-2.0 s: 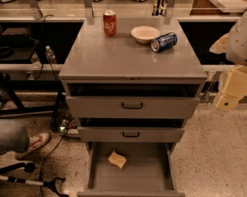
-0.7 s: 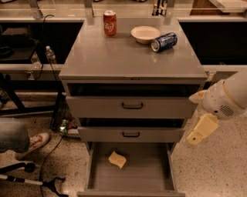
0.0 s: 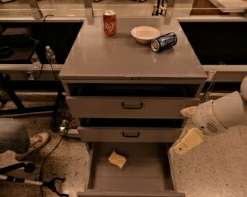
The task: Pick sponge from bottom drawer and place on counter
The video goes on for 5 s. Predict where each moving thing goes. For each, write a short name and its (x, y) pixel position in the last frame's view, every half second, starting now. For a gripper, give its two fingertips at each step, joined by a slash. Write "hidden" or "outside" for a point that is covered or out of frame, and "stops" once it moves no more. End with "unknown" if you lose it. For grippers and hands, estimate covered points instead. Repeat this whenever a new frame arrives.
robot gripper: (181, 112)/(171, 152) (177, 125)/(165, 163) (171, 135)/(156, 170) (171, 136)/(155, 170) (170, 140)/(154, 172) (168, 146)/(150, 175) (164, 152)/(144, 177) (162, 154)/(142, 178) (156, 155)/(137, 180) (149, 157)/(129, 181) (142, 158)/(122, 183)

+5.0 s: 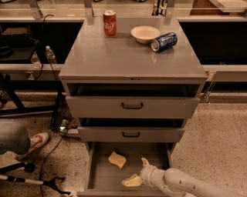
yellow sponge: (117, 160) (117, 160) (117, 160) (117, 160) (117, 160) (117, 160) (117, 159) (117, 159) (122, 157) (126, 155) (127, 155)
robot gripper: (142, 158)/(122, 183) (140, 157)/(121, 181) (134, 154)/(116, 177) (128, 151)/(111, 174) (123, 150)/(109, 173) (123, 150)/(110, 172) (121, 152)/(111, 169) (120, 155)/(114, 165) (124, 153)/(120, 163) (129, 150)/(126, 160) (130, 151)/(127, 161)

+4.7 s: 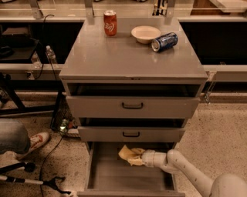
yellow sponge: (128, 154) (127, 156) (129, 157) (132, 158) (135, 158) (137, 157) (148, 147) (159, 134) (162, 127) (163, 119) (165, 103)
robot gripper: (131, 150)/(128, 160) (130, 151)/(127, 162) (132, 152)/(129, 164) (135, 152)/(132, 165) (138, 152)/(135, 167) (140, 151)/(137, 166) (151, 140)/(147, 156) (163, 127)/(158, 143) (167, 120)/(161, 136) (168, 112)/(162, 128) (168, 96)/(164, 113)

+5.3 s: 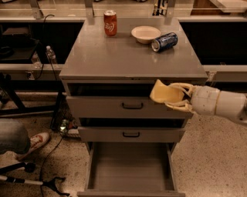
yellow sponge: (166, 93) (159, 79) (156, 74) (156, 69) (158, 58) (157, 50) (151, 49) (147, 48) (146, 50) (146, 52) (147, 55)
robot gripper: (169, 85)/(165, 103) (161, 69)/(158, 88) (157, 63)/(156, 82) (158, 59)/(156, 78) (159, 46)/(157, 65) (159, 39)/(156, 57) (154, 39)/(150, 54) (151, 40)/(146, 53) (149, 42)/(145, 54) (152, 40)/(146, 58) (155, 39)/(147, 62)

